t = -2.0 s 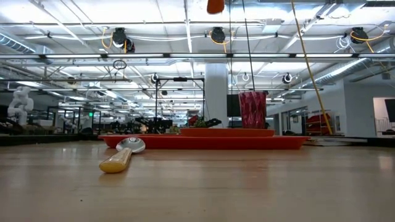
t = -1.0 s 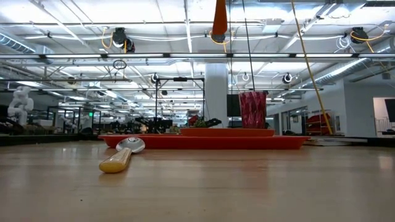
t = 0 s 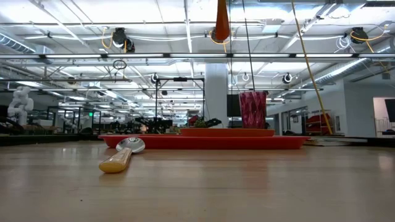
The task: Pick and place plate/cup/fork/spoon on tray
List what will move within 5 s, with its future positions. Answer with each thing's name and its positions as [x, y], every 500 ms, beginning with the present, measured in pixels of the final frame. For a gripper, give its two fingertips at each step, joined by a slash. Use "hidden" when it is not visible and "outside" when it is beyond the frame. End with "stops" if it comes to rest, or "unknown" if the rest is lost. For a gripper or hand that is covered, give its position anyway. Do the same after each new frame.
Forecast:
orange-handled fork: [222, 9] [220, 10] [200, 11] [185, 65] [175, 110] [169, 114] [168, 124] [166, 131] [163, 133] [160, 135] [159, 135]
robot's left gripper: outside outside outside [196, 58]/[196, 58] [181, 105]/[182, 105] [173, 114]/[173, 114] [173, 115]/[174, 114] [177, 132]/[178, 131] [173, 131]/[174, 130] [167, 135]/[171, 132] [160, 117]/[165, 114]
robot's right gripper: outside outside outside outside [269, 2]/[270, 2] [258, 18]/[258, 16] [257, 19]/[258, 17] stops

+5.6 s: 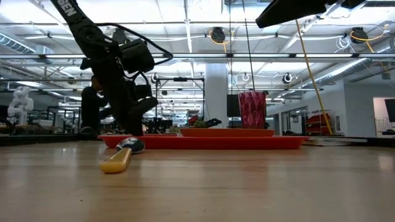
orange-handled fork: [157, 135] [157, 135] [157, 135] [160, 135] [163, 135] [166, 135] [168, 135] [172, 135] [175, 135] [179, 135] [180, 135]
red tray: [204, 142] [204, 142] [205, 142] [210, 142] [213, 142] [217, 142] [220, 142] [223, 142] stops
orange plate: [227, 133] [227, 133] [228, 133] [231, 133] [234, 133] [237, 133] [239, 133] [242, 133] stops
robot's left gripper: [143, 138]/[143, 138] [140, 140]/[141, 140] [141, 139]/[141, 139] [149, 144]/[149, 144] [153, 143]/[154, 143] [157, 143]/[157, 143] [169, 146]/[169, 146] [174, 143]/[175, 143] [180, 138]/[180, 138] [182, 140]/[183, 140] [187, 136]/[188, 136]

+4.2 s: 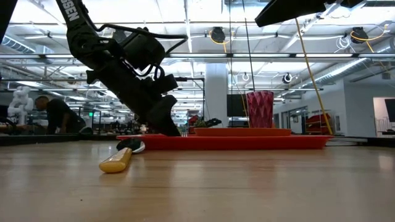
robot's left gripper: [180, 137]/[181, 138] [186, 136]/[186, 136] [182, 129]/[182, 129] [177, 144]/[177, 144] [184, 141]/[184, 141] [179, 123]/[179, 123] [187, 120]/[187, 120] [184, 141]/[184, 141] stops
robot's right gripper: [259, 20]/[259, 19] [259, 21]/[259, 19] [259, 21]/[259, 20] [259, 24]/[259, 23] [261, 38]/[261, 35] stops

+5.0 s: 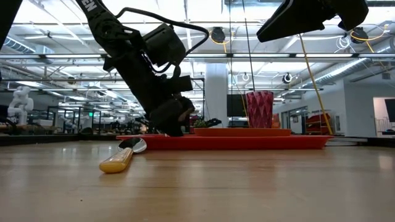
red tray: [225, 142] [225, 142] [225, 142] [225, 142] [225, 142] [225, 142] [225, 142] [224, 142] [222, 142] [211, 142] [210, 142]
orange plate: [243, 133] [243, 133] [243, 133] [243, 133] [243, 133] [243, 133] [243, 133] [242, 133] [241, 133] [232, 133] [231, 133]
robot's left gripper: [184, 141]/[184, 141] [182, 142]/[182, 142] [182, 142]/[182, 142] [185, 126]/[185, 126] [177, 117]/[177, 117] [152, 86]/[152, 86] [113, 47]/[112, 47] [99, 39]/[98, 38] [109, 51]/[107, 50] [111, 59]/[110, 59] [78, 40]/[75, 37]
robot's right gripper: [260, 36]/[260, 33] [260, 35]/[260, 33] [260, 36]/[260, 33] [260, 36]/[260, 33] [271, 64]/[272, 61] [336, 90]/[336, 90] [351, 112]/[351, 112] [333, 133]/[333, 133] [327, 142]/[327, 142] [311, 141]/[311, 141] [324, 132]/[324, 132]

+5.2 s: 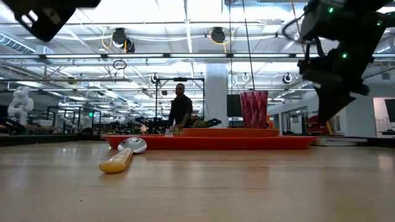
yellow-handled spoon: [123, 155] [123, 155] [123, 155] [123, 155] [123, 155] [123, 155] [122, 155] [94, 156] [93, 156] [93, 156] [85, 156]
robot's left gripper: [93, 1]/outside [151, 21]/[152, 18] [191, 67]/[192, 66] [159, 115]/[161, 114] [122, 126]/[128, 126] [125, 133]/[155, 127] [120, 159]/[140, 157] [117, 158]/[123, 158] [118, 158]/[123, 158] [120, 155]/[128, 156] [110, 152]/[130, 154]
robot's right gripper: [321, 122]/[321, 122] [305, 102]/[305, 102] [307, 78]/[307, 78] [305, 72]/[305, 72] [302, 68]/[302, 68] [301, 68]/[301, 68] [299, 66]/[299, 66] [299, 66]/[299, 66] [300, 66]/[300, 66] [302, 69]/[302, 69] [304, 72]/[304, 72]

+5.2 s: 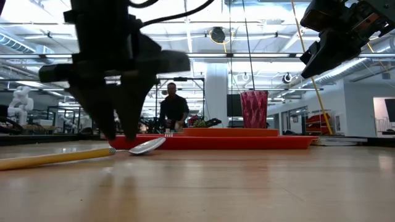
yellow-handled spoon: [81, 155] [81, 156] [81, 156] [81, 155] [77, 151] [73, 146] [100, 129] [126, 112] [153, 96] [151, 116] [150, 128]
robot's left gripper: [112, 139]/[129, 140] [116, 135]/[131, 136] [112, 143]/[129, 146] [106, 154]/[122, 159] [103, 156]/[107, 157] [103, 146]/[107, 147] [123, 125]/[127, 126] [150, 87]/[154, 88] [156, 95]/[159, 95] [151, 115]/[154, 116] [152, 132]/[155, 132]
robot's right gripper: [304, 72]/[304, 72] [305, 72]/[305, 72] [307, 75]/[307, 75] [308, 75]/[308, 75] [308, 76]/[308, 76] [308, 76]/[308, 76] [310, 78]/[310, 78] [310, 78]/[310, 78] [303, 70]/[303, 70] [282, 43]/[282, 43] [281, 43]/[281, 43]

